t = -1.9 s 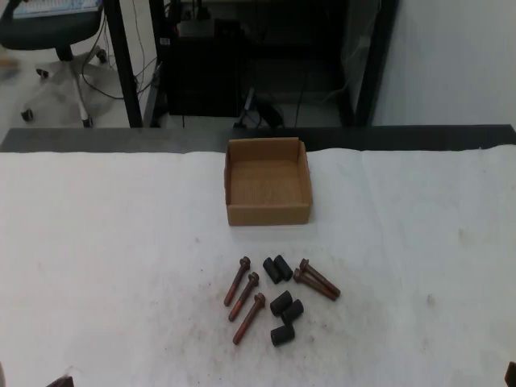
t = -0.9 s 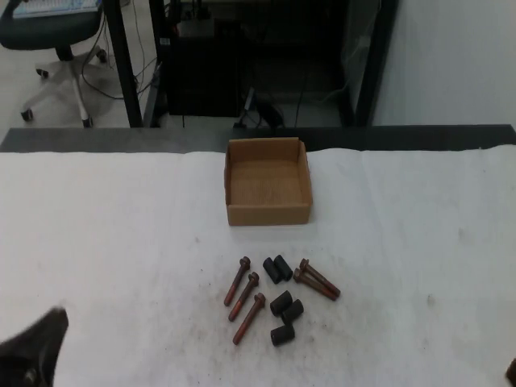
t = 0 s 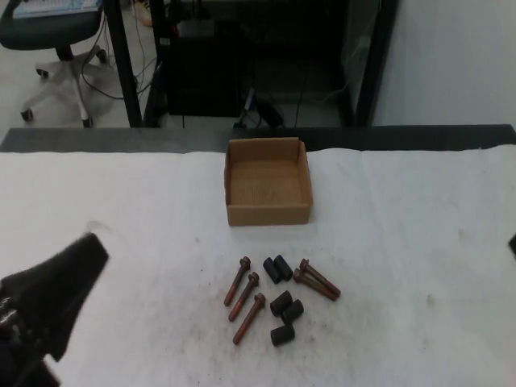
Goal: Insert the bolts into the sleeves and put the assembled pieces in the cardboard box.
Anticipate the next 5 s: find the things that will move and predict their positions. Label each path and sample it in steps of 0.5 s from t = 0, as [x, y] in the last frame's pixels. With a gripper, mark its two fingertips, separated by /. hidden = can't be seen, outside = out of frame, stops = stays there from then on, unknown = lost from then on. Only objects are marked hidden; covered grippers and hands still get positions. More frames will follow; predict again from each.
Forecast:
rusty bolt: [237, 281] [237, 281] [237, 281] [237, 281] [237, 281] [237, 281] [237, 281] [237, 281] [237, 281] [236, 280] [215, 204]
left gripper: [102, 252]/[93, 238] [166, 263]/[164, 253] [246, 235]/[244, 226] [246, 260]/[240, 256] [246, 271]/[237, 268] [246, 273]/[234, 268] [246, 275]/[232, 268] [248, 280]/[233, 273] [250, 284]/[234, 275] [246, 282]/[236, 275] [223, 201]/[214, 196]
right gripper: [510, 245]/[514, 236] [427, 264]/[427, 251] [335, 245]/[337, 232] [385, 224]/[387, 211] [408, 215]/[409, 202] [411, 216]/[413, 202] [415, 216]/[417, 202] [415, 217]/[417, 203] [416, 217]/[421, 202] [419, 217]/[432, 200] [418, 219]/[432, 202]

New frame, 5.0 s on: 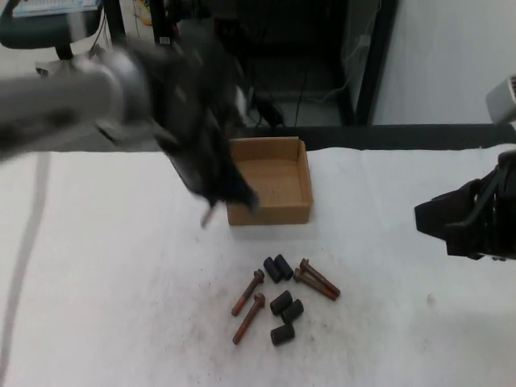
rusty bolt: [215, 204] [177, 187] [134, 235] [133, 246] [132, 256] [132, 256] [132, 256] [132, 256] [127, 253] stops
left gripper: [223, 201]/[214, 196] [189, 176]/[184, 166] [148, 221]/[143, 208] [148, 232]/[143, 219] [148, 241]/[142, 227] [148, 241]/[142, 227] [148, 241]/[142, 227] [148, 241]/[142, 227] [144, 238]/[138, 225] stops
right gripper: [418, 219]/[432, 202] [330, 259]/[340, 241] [267, 245]/[281, 236] [268, 264]/[283, 255] [268, 279]/[283, 269] [265, 276]/[281, 266] [267, 275]/[282, 266] [268, 275]/[282, 266] [265, 273]/[280, 265] stops

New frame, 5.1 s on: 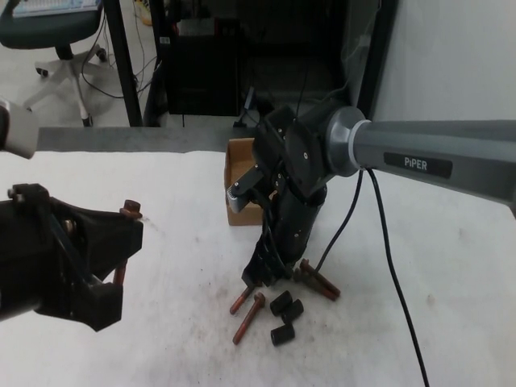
rusty bolt: [124, 251] [124, 251] [121, 239] [116, 217] [128, 70] [202, 47] [209, 18] [215, 41] [217, 50] stops
black sleeve: [269, 272] hidden hidden [263, 252] [281, 120] [304, 142] [261, 207] [241, 167] [231, 154] [228, 141] [228, 129]
left gripper: [140, 236]/[135, 223] [140, 237]/[135, 224] [137, 224]/[131, 211] [131, 202]/[126, 189] [138, 47]/[133, 34] [208, 18]/[203, 8] [212, 2]/[208, 0] [220, 12]/[215, 2] [223, 18]/[219, 3] [224, 21]/[220, 5] [225, 22]/[221, 6]
right gripper: [264, 276]/[277, 268] [263, 278]/[275, 271] [260, 272]/[272, 264] [256, 260]/[268, 252] [272, 150]/[283, 131] [295, 169]/[308, 145] [250, 231]/[264, 208] [230, 192]/[245, 168] [220, 180]/[235, 155] [217, 168]/[232, 143] [216, 156]/[232, 131]

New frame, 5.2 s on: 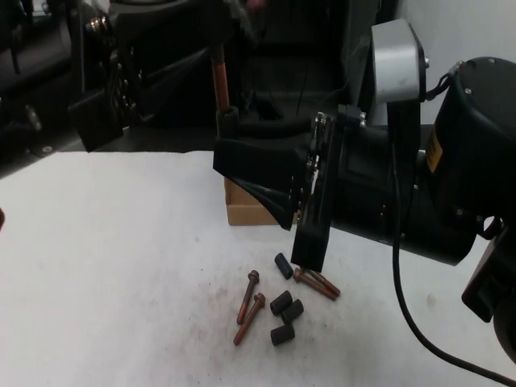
rusty bolt: [218, 52] [217, 52] [217, 56] [222, 72] [244, 174] [268, 385] [285, 385] [288, 385] [288, 385] hidden hidden
black sleeve: [228, 127] [226, 123] [224, 124] [223, 124] [223, 124] [237, 132] [308, 170] [339, 174] [352, 171] stops
left gripper: [226, 22]/[221, 6] [224, 22]/[220, 6] [226, 30]/[222, 12] [228, 37]/[223, 16] [227, 39]/[219, 8] [223, 79]/[214, 46] [206, 281]/[204, 263] [238, 359]/[230, 344] [266, 385]/[250, 376] [274, 385]/[256, 384] [271, 385]/[256, 385]
right gripper: [216, 155]/[233, 130] [214, 152]/[231, 127] [213, 152]/[229, 127] [212, 153]/[228, 127] [212, 153]/[228, 127] [227, 160]/[242, 135] [299, 192]/[311, 172] [330, 194]/[341, 176] [342, 191]/[354, 173] stops

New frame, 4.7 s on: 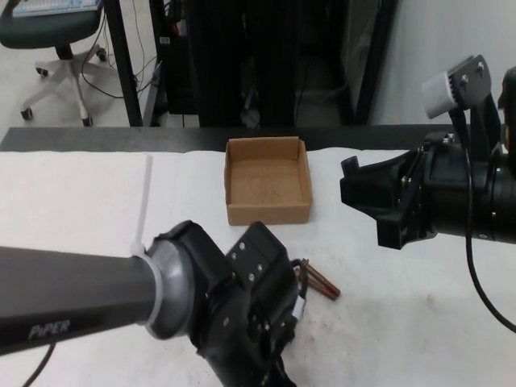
rusty bolt: hidden hidden hidden hidden hidden [167, 360] [168, 353] [168, 347] stops
black sleeve: [352, 171] [352, 171] [352, 171] [356, 164] [364, 153] [372, 141] [369, 145] [367, 148] stops
left gripper: [277, 385]/[260, 385] [267, 385]/[253, 385] [257, 385]/[247, 385] [233, 382]/[225, 379] [200, 375]/[194, 367] [167, 367]/[162, 354] [164, 366]/[156, 351] [161, 364]/[150, 347] [164, 359]/[150, 339] [172, 355]/[156, 335] [179, 352]/[162, 332]
right gripper: [342, 191]/[354, 173] [342, 191]/[354, 173] [342, 191]/[354, 173] [346, 184]/[359, 165] [353, 173]/[366, 152] [360, 162]/[374, 138] [359, 166]/[372, 144] [357, 170]/[370, 150] stops

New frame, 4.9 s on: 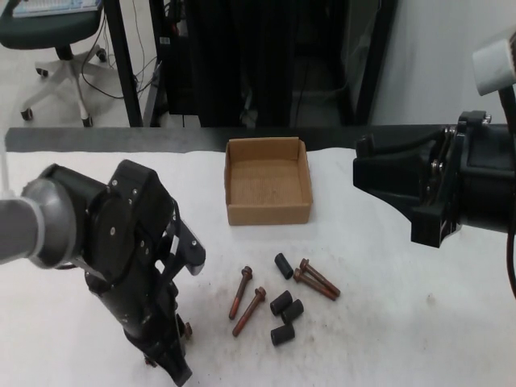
rusty bolt: [169, 343] [169, 343] [169, 343] [169, 343] [179, 298] [196, 223] [222, 78] hidden hidden [231, 2] [233, 4]
black sleeve: [365, 150] [365, 150] [365, 150] [365, 150] [362, 155] [357, 162] [303, 142] [254, 97] [246, 78] [247, 76] [249, 71]
left gripper: [179, 352]/[162, 332] [178, 351]/[162, 332] [178, 347]/[162, 331] [176, 344]/[165, 333] [187, 296]/[179, 287] [205, 216]/[199, 207] [227, 74]/[222, 70] outside outside outside [238, 0]/[232, 0]
right gripper: [356, 173]/[368, 153] [356, 173]/[368, 153] [356, 173]/[368, 153] [356, 173]/[368, 153] [353, 177]/[365, 158] [348, 184]/[360, 165] [293, 168]/[306, 144] [243, 128]/[258, 99] [233, 110]/[250, 81] [235, 107]/[252, 79] [238, 101]/[254, 74]

